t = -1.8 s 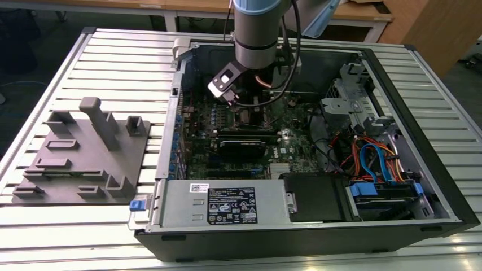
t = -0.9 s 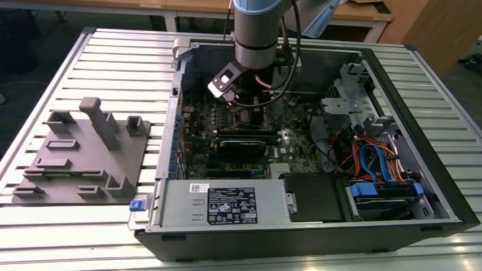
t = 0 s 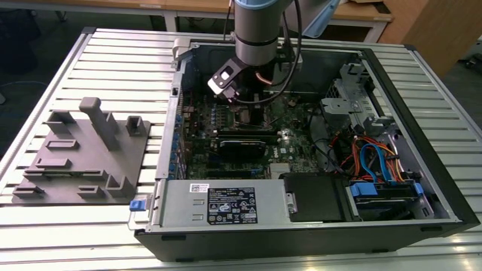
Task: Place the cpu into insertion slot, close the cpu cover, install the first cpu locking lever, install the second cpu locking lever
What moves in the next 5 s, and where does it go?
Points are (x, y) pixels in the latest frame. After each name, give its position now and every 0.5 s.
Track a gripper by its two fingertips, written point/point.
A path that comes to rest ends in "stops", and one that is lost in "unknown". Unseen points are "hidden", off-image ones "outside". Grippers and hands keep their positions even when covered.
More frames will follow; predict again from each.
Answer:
gripper: (253, 129)/(251, 111) (253, 127)/(251, 110) (252, 125)/(251, 111) (252, 122)/(251, 114) (252, 119)/(252, 118) stops

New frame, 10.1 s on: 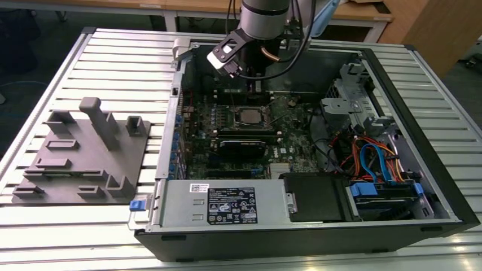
gripper: (250, 107)/(250, 107) (250, 106)/(250, 106) (250, 104)/(250, 104) (250, 102)/(250, 102) (251, 100)/(251, 100) (251, 99)/(251, 99) (251, 99)/(251, 99) (253, 99)/(253, 99) stops

